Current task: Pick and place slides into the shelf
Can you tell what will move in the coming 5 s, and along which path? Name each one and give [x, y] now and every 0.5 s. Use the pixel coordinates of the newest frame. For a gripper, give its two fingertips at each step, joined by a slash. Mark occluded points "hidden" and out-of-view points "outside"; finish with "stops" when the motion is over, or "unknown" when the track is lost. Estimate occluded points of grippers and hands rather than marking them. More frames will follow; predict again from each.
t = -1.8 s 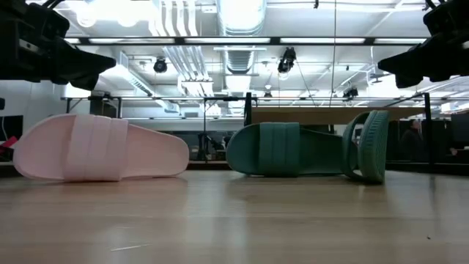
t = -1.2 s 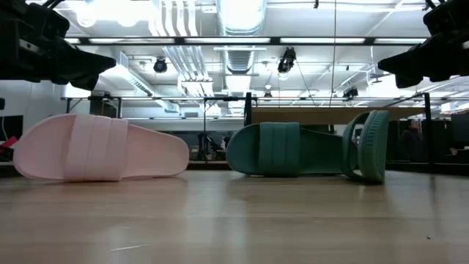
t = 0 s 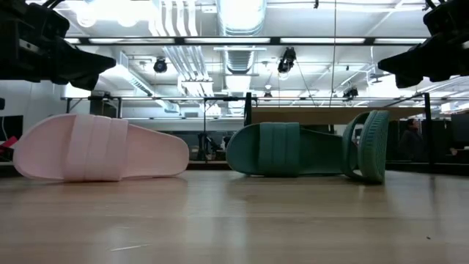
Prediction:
robot's left gripper: [112, 69]/[112, 69] [112, 69]/[112, 69] [112, 69]/[112, 69] [112, 69]/[112, 69] [112, 69]/[112, 69] [112, 69]/[112, 69] [112, 69]/[112, 69] [112, 69]/[112, 69] [112, 68]/[112, 68] [113, 62]/[113, 62] [113, 42]/[113, 42]
robot's right gripper: [379, 66]/[379, 66] [379, 66]/[379, 66] [379, 66]/[379, 66] [379, 66]/[379, 66] [379, 66]/[379, 66] [379, 66]/[379, 66] [379, 66]/[379, 66] [379, 66]/[379, 66] [379, 66]/[379, 66] [377, 40]/[377, 40] [367, 34]/[363, 39]

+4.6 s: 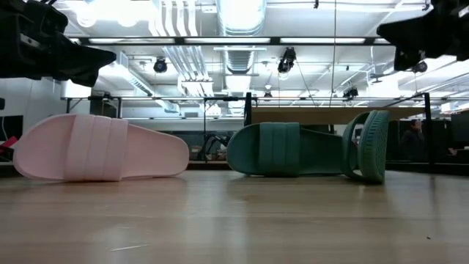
green slide sandal: [369, 147] [369, 147] [369, 147] [369, 147] [369, 147] [369, 147] [369, 147] [373, 146] [375, 141] [369, 113] [364, 86]
robot's left gripper: [113, 61]/[113, 61] [113, 42]/[113, 42] [113, 44]/[113, 44] [113, 44]/[113, 44] [113, 45]/[113, 45] [115, 50]/[115, 50] [117, 59]/[117, 59] stops
robot's right gripper: [377, 31]/[377, 31] [364, 27]/[358, 34] [350, 14]/[342, 22] [347, 41]/[337, 48] [362, 97]/[348, 97] [354, 108]/[340, 106] [359, 113]/[343, 111] [367, 119]/[350, 116] [367, 128]/[355, 125] [370, 122]/[369, 122] [362, 77]/[362, 77]

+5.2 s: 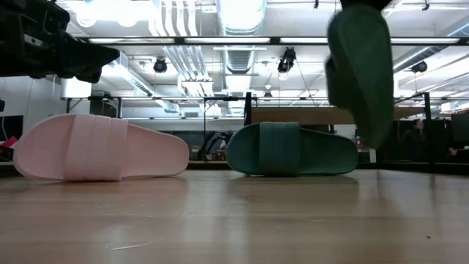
green slide sandal: [361, 76] [336, 26] [351, 29] [373, 42] [381, 51] [387, 59] [388, 67] [390, 75] stops
robot's right gripper: [348, 43]/[348, 43] outside outside [379, 14]/[379, 14] [390, 26]/[390, 26] [393, 36]/[393, 36] [396, 56]/[396, 55] [399, 58]/[399, 58] [396, 43]/[396, 43] [396, 48]/[396, 48] [397, 56]/[397, 54]

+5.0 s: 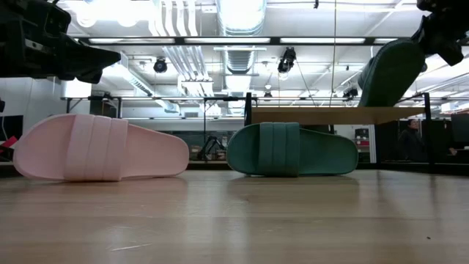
green slide sandal: [391, 75] [389, 75] [388, 76] [388, 77] [388, 78] [388, 78] [390, 92] [392, 105] [396, 116] [404, 120] [404, 120]
robot's right gripper: [397, 56]/[397, 54] [398, 62]/[397, 56] [399, 68]/[399, 64] [383, 47]/[383, 46] [395, 43]/[395, 43] [397, 62]/[397, 62] [402, 64]/[401, 59] [405, 66]/[402, 62] [404, 53]/[402, 51] [400, 40]/[397, 39] [400, 45]/[395, 43]

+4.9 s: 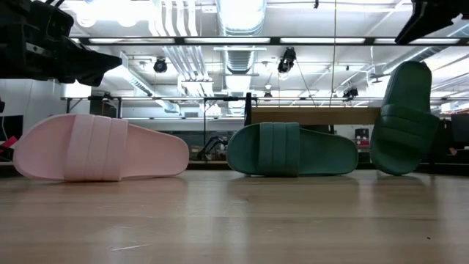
green slide sandal: [404, 120] [404, 120] [404, 120] [404, 120] [405, 120] [407, 120] [409, 121] [384, 90] [358, 59] [361, 76] [361, 89]
robot's right gripper: [398, 44]/[395, 42] [422, 58]/[411, 59] [434, 93]/[421, 90] [428, 105]/[417, 100] [416, 113]/[410, 107] [413, 116]/[410, 114] [409, 112]/[409, 112] [388, 55]/[388, 55] [366, 43]/[366, 43] [364, 60]/[364, 60] [363, 74]/[363, 74]

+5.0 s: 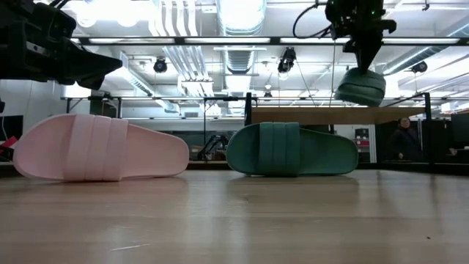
green slide sandal: [361, 89] [359, 93] [356, 97] [354, 100] [354, 100] [354, 100] [354, 100] [356, 100] [369, 97] [381, 94] [388, 92]
robot's right gripper: [363, 74]/[363, 74] [364, 77]/[362, 77] [361, 74]/[359, 75] [343, 51]/[342, 50] [359, 76]/[356, 72] [352, 88]/[349, 78] [352, 94]/[346, 84] [352, 95]/[349, 87] [358, 90]/[357, 90] [376, 77]/[376, 77] [391, 90]/[390, 90]

